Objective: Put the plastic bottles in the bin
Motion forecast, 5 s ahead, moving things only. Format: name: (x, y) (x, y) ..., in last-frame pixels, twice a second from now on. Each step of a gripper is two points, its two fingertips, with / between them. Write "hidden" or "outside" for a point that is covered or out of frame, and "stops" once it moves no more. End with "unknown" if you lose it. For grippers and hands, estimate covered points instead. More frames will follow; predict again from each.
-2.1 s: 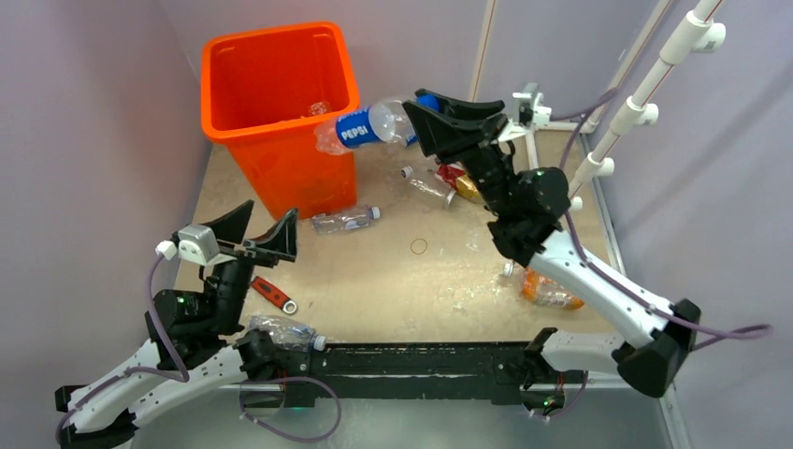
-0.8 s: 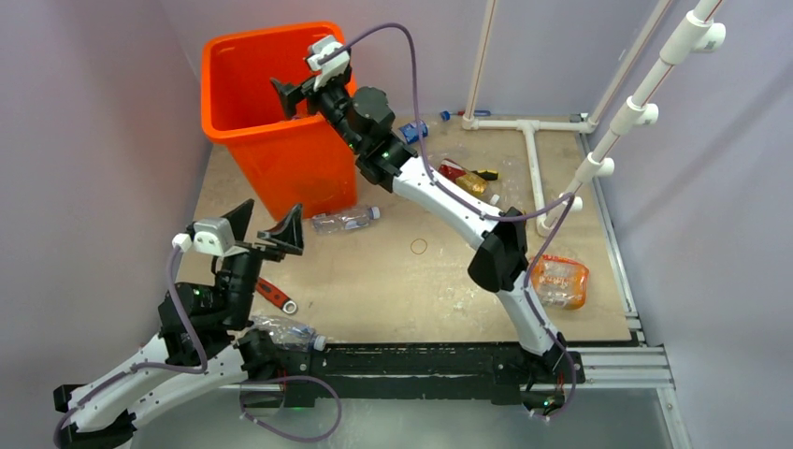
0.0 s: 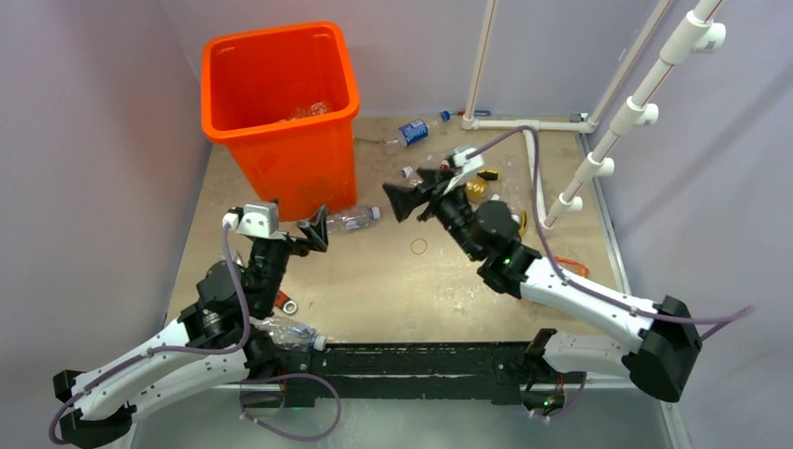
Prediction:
small clear bottle with white cap: (344, 220) (344, 220) (344, 220) (341, 222) (341, 222) (341, 222) (352, 233) (367, 244) (396, 251) (412, 254) (405, 259)
robot's left gripper: (280, 196)/(326, 203) (285, 197)/(330, 205) (288, 197)/(332, 205) (288, 197)/(332, 205) (289, 197)/(333, 206) (289, 197)/(333, 206) (291, 197)/(335, 206) (298, 198)/(342, 208) (327, 201)/(367, 221) (379, 227)/(401, 269) (396, 245)/(410, 289)
robot's right gripper: (387, 181)/(418, 167) (394, 199)/(409, 205) (378, 196)/(388, 209) (367, 198)/(378, 213) (374, 204)/(385, 220) (366, 206)/(374, 218) (372, 220)/(377, 227) (394, 220)/(401, 223) (412, 223)/(423, 220) (425, 223)/(434, 216) (413, 238)/(421, 228)

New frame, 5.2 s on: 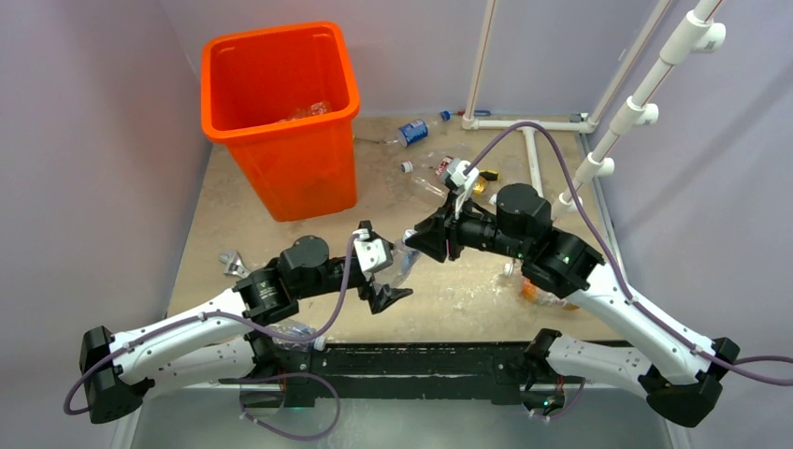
small clear bottle with white cap: (401, 260) (398, 252) (391, 241) (384, 234) (384, 225) (397, 178) (411, 131) (372, 114) (330, 99) (306, 94) hidden
robot's left gripper: (398, 248)/(412, 290) (401, 257)/(406, 272) (392, 240)/(398, 256) (393, 239)/(399, 254) (391, 239)/(397, 255) (385, 235)/(395, 257) (352, 208)/(380, 246) (344, 203)/(375, 235) (338, 201)/(371, 231) stops
robot's right gripper: (408, 237)/(414, 227) (409, 238)/(415, 226) (417, 249)/(430, 222) (397, 231)/(406, 201) (369, 237)/(377, 206) (362, 234)/(367, 215) (400, 140)/(416, 118) (334, 43)/(357, 30) (290, 61)/(307, 48) (288, 78)/(304, 67) (281, 66)/(309, 47)

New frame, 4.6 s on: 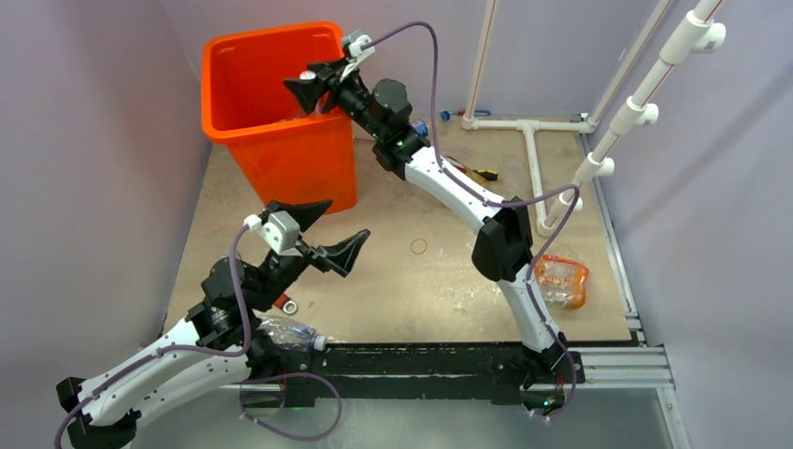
crinkled clear bottle with red-printed white cap: (284, 332) (284, 332) (284, 332) (284, 332) (284, 332) (284, 332) (284, 332) (284, 332) (304, 325) (337, 316) (372, 309)
robot's left gripper: (335, 199)/(369, 229) (332, 197)/(367, 225) (323, 197)/(361, 219) (308, 193)/(349, 211) (308, 194)/(349, 211) (310, 195)/(351, 212) (310, 196)/(351, 213) (310, 196)/(351, 213) (310, 196)/(351, 213) (320, 197)/(359, 219) (371, 207)/(390, 257)
robot's right gripper: (285, 80)/(307, 65) (284, 54)/(314, 33) (400, 127)/(428, 97) (393, 251)/(410, 231) (347, 339)/(358, 315) (319, 346)/(330, 319) (309, 354)/(320, 326) (311, 346)/(318, 332) (326, 345)/(331, 333) (369, 333)/(376, 321) (403, 326)/(411, 314)

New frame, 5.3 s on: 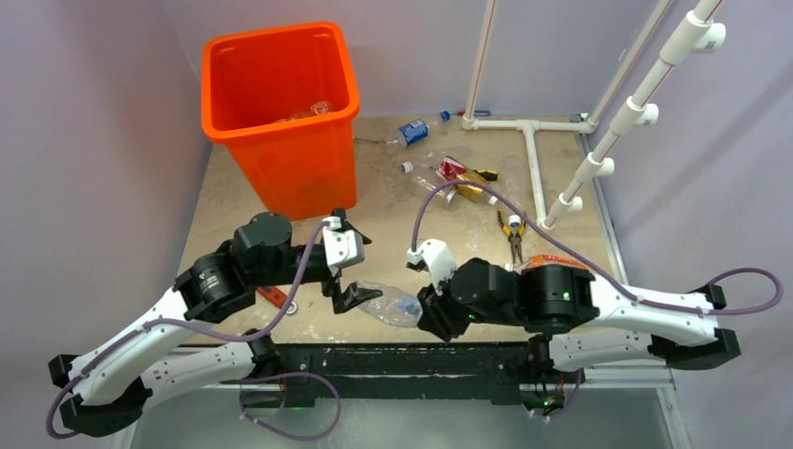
crinkled clear bottle with red-printed white cap: (390, 305) (394, 295) (392, 295) (393, 292) (401, 273) (398, 245) (396, 244) (387, 242) (440, 236) (400, 259) (401, 260)
robot's left gripper: (373, 242)/(382, 291) (384, 263)/(385, 311) (390, 277)/(389, 316) (395, 280)/(394, 312) (409, 262)/(412, 296) (420, 246)/(421, 276) (420, 252)/(418, 282) (415, 254)/(414, 282) (378, 233)/(393, 275) (390, 185)/(414, 222) (407, 207)/(421, 238)
robot's right gripper: (420, 321)/(428, 309) (425, 314)/(433, 300) (422, 307)/(429, 292) (415, 307)/(430, 276) (439, 292)/(451, 247) (394, 278)/(412, 234) (386, 263)/(402, 228) (374, 255)/(385, 231) (425, 243)/(438, 222) (386, 275)/(400, 254) (387, 275)/(401, 254)

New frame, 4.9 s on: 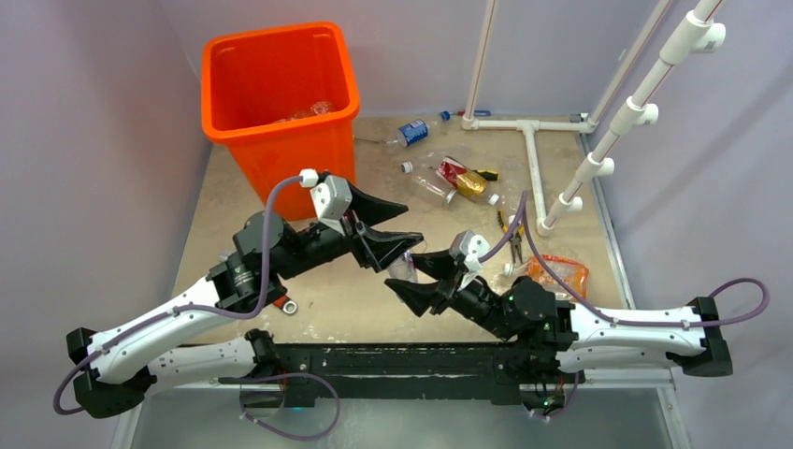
crinkled clear bottle with red-printed white cap: (400, 260) (403, 258) (394, 249) (384, 239) (336, 138) hidden hidden hidden hidden hidden hidden
robot's left gripper: (410, 208)/(422, 234) (409, 216)/(418, 241) (415, 225)/(424, 251) (407, 227)/(413, 240) (328, 90)/(347, 96) outside (259, 31)/(306, 23) (285, 78)/(339, 77) (311, 190)/(352, 200) (322, 217)/(358, 228) (331, 219)/(366, 230)
robot's right gripper: (387, 276)/(400, 255) (390, 269)/(405, 249) (389, 269)/(403, 249) (381, 280)/(406, 245) (407, 278)/(432, 241) (390, 296)/(415, 261) (378, 314)/(399, 278) (373, 290)/(404, 264) (413, 231)/(450, 228) (446, 241)/(479, 251) (478, 245)/(508, 266)

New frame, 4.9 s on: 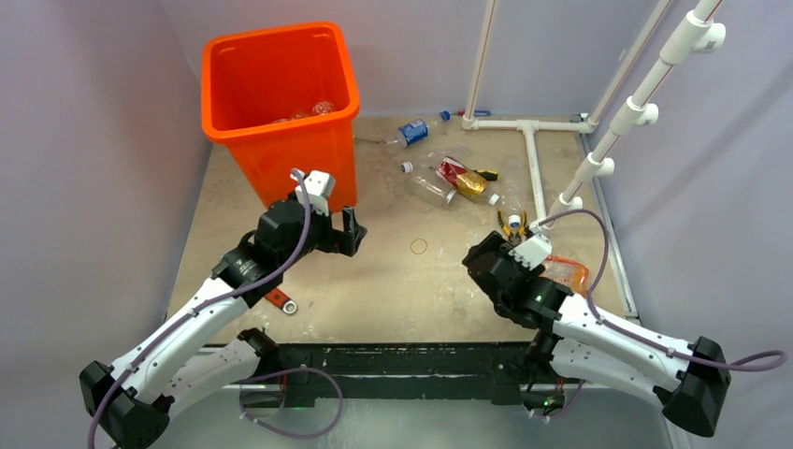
crushed bottle with orange label: (550, 280) (550, 280) (550, 280) (550, 280) (521, 273) (487, 272) (478, 273) (477, 273) (469, 283) (455, 289) (444, 287)
robot's left gripper: (329, 218)/(365, 229) (336, 222)/(370, 233) (338, 223)/(372, 235) (340, 225)/(374, 237) (341, 226)/(374, 238) (341, 226)/(375, 238) (371, 244)/(400, 258) (413, 293)/(438, 308) (435, 296)/(456, 306) (429, 287)/(443, 292) (407, 256)/(432, 263)
robot's right gripper: (474, 247)/(504, 268) (480, 240)/(510, 262) (495, 234)/(524, 258) (521, 236)/(544, 265) (494, 234)/(518, 260) (442, 237)/(470, 258) (486, 212)/(510, 226) (479, 229)/(502, 241) (471, 247)/(491, 258) (451, 258)/(472, 269) (450, 254)/(477, 266)

